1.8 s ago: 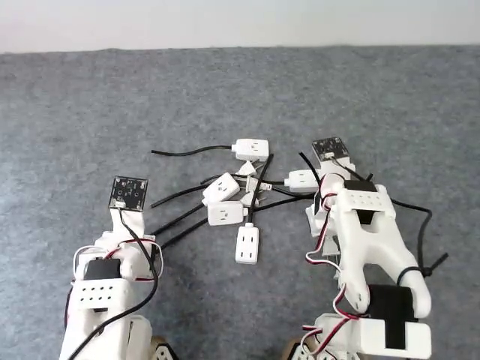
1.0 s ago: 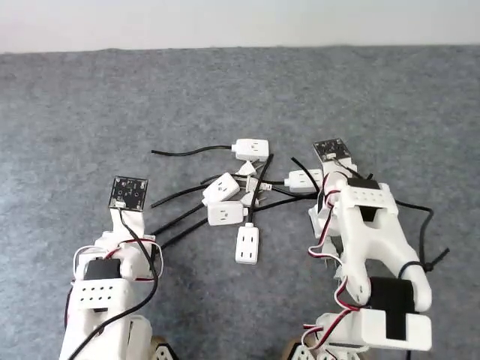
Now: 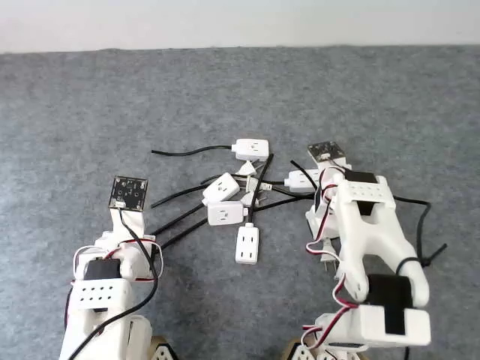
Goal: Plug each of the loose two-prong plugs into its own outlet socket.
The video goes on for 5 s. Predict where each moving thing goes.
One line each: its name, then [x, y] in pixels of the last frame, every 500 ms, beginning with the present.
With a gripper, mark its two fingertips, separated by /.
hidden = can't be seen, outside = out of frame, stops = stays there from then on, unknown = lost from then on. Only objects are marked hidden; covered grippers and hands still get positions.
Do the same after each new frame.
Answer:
white two-prong plug with black cord: [321, 214] [319, 213] [304, 211] [267, 207] [236, 209] [225, 211] [228, 213] [231, 215] [235, 215] stops
left gripper: [139, 240]/[145, 240] [139, 240]/[145, 240] [139, 239]/[145, 239] [140, 233]/[146, 232] [148, 218]/[154, 218] [163, 210]/[169, 211] [183, 207]/[190, 210] [191, 196]/[204, 205] [200, 180]/[216, 193] [210, 165]/[222, 175] [215, 149]/[221, 151]
right gripper: [320, 238]/[333, 236] [321, 239]/[332, 236] [309, 236]/[320, 232] [277, 231]/[287, 226] [248, 235]/[257, 230] [237, 236]/[245, 230] [237, 235]/[245, 229] [237, 235]/[246, 229] [237, 234]/[246, 228] [236, 235]/[245, 229] [233, 238]/[243, 232]

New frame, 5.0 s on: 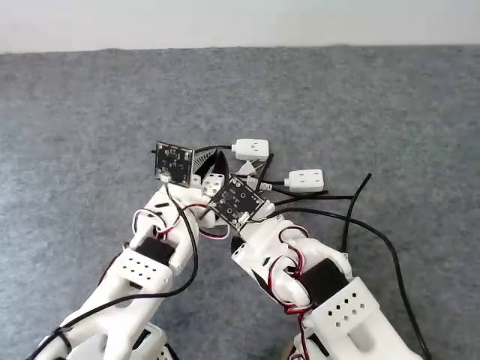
white two-prong plug with black cord: [235, 213] [235, 213] [239, 209] [244, 205] [249, 205] [253, 206] [247, 204] [267, 202] [290, 206] [295, 213] [296, 218]
left gripper: [215, 149]/[221, 151] [223, 144]/[227, 146] [171, 149]/[176, 149] [147, 162]/[152, 161] [145, 164]/[149, 164] [145, 164]/[149, 164] [145, 164]/[149, 164] [149, 172]/[153, 172] [151, 178]/[156, 177] stops
right gripper: [233, 238]/[243, 232] [233, 237]/[243, 232] [232, 226]/[248, 218] [234, 214]/[251, 207] [238, 213]/[255, 207] [243, 216]/[259, 210] [241, 222]/[255, 217] [261, 219]/[275, 215] [286, 225]/[300, 222] [294, 232]/[308, 229] [295, 237]/[310, 233]

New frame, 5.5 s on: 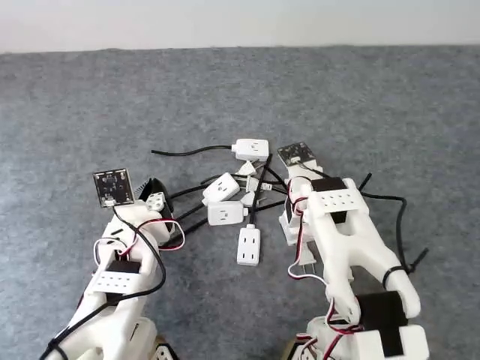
white two-prong plug with black cord: [296, 218] [296, 218] [296, 218] [296, 218] [296, 218] [297, 218] [298, 218] [294, 216] [261, 205] [228, 208] [216, 210]
left gripper: [150, 178]/[155, 178] [150, 178]/[155, 178] [150, 178]/[155, 178] [150, 178]/[155, 178] [150, 178]/[155, 178] [148, 178]/[152, 178] [145, 178]/[149, 178] [145, 178]/[150, 178] [157, 184]/[163, 183] [174, 188]/[186, 188] [185, 183]/[198, 184]
right gripper: [295, 239]/[311, 235] [295, 240]/[310, 235] [295, 240]/[310, 236] [295, 240]/[310, 236] [295, 241]/[310, 236] [296, 242]/[310, 238] [299, 243]/[311, 239] [296, 241]/[308, 237] [268, 229]/[278, 224] [239, 233]/[248, 226] [229, 236]/[238, 230]

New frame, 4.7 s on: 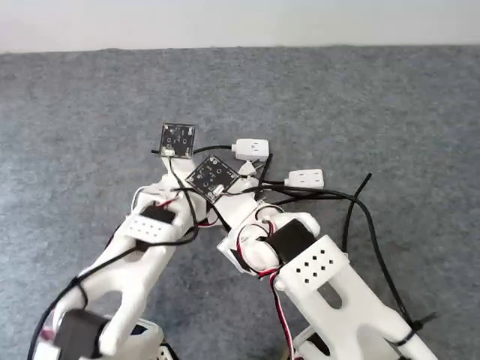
white two-prong plug with black cord: [217, 212] [216, 208] [229, 203] [252, 199] [256, 201] [256, 210] [256, 218] [258, 221] [284, 212] [317, 206] [329, 205]
white outlet socket with straight black cord: [251, 229] [251, 229] [251, 229] [251, 229] [254, 234] [262, 246] [269, 258] [274, 265] stops
left gripper: [180, 187]/[197, 188] [189, 180]/[199, 181] [177, 168]/[183, 168] [152, 156]/[157, 155] [152, 157]/[157, 156] [152, 158]/[156, 158] [152, 160]/[156, 159] [151, 160]/[156, 160] [165, 184]/[181, 182] [219, 245]/[250, 241] [253, 274]/[286, 271]
right gripper: [229, 238]/[239, 231] [229, 235]/[238, 229] [235, 227]/[245, 222] [246, 217]/[257, 213] [250, 219]/[261, 215] [254, 229]/[265, 224] [258, 239]/[270, 234] [260, 242]/[272, 237] [281, 233]/[294, 229] [312, 228]/[324, 227] [324, 228]/[336, 228]

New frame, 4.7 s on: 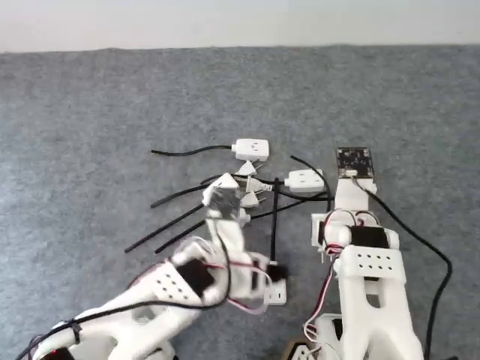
white two-prong plug with black cord: [327, 205] [331, 205] [335, 205] [335, 205] [332, 205] [332, 205] [332, 205] [324, 206] [310, 206] [302, 207] [297, 208]
white outlet socket with straight black cord: [274, 265] [274, 264] [275, 263] [253, 235] [239, 204] [249, 229] stops
left gripper: [249, 274]/[286, 271] [256, 273]/[286, 272] [263, 272]/[286, 273] [239, 246]/[263, 247] [227, 216]/[251, 215] [237, 237]/[260, 238] [235, 233]/[259, 235] [222, 232]/[253, 233] [200, 234]/[240, 233] [184, 231]/[223, 229] [172, 225]/[203, 223]
right gripper: [322, 228]/[334, 228] [325, 228]/[337, 228] [329, 227]/[341, 228] [329, 227]/[341, 228] [326, 227]/[338, 228] [326, 227]/[338, 228] [326, 227]/[338, 228] [319, 227]/[331, 228] [306, 228]/[318, 227] [300, 228]/[312, 227] [298, 229]/[310, 227]

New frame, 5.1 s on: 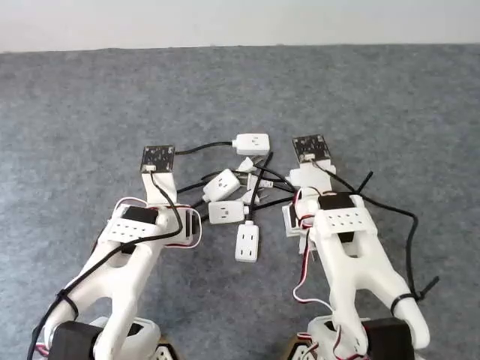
right gripper: [298, 229]/[310, 227] [299, 232]/[312, 229] [302, 231]/[316, 228] [299, 226]/[319, 222] [299, 229]/[318, 224] stops

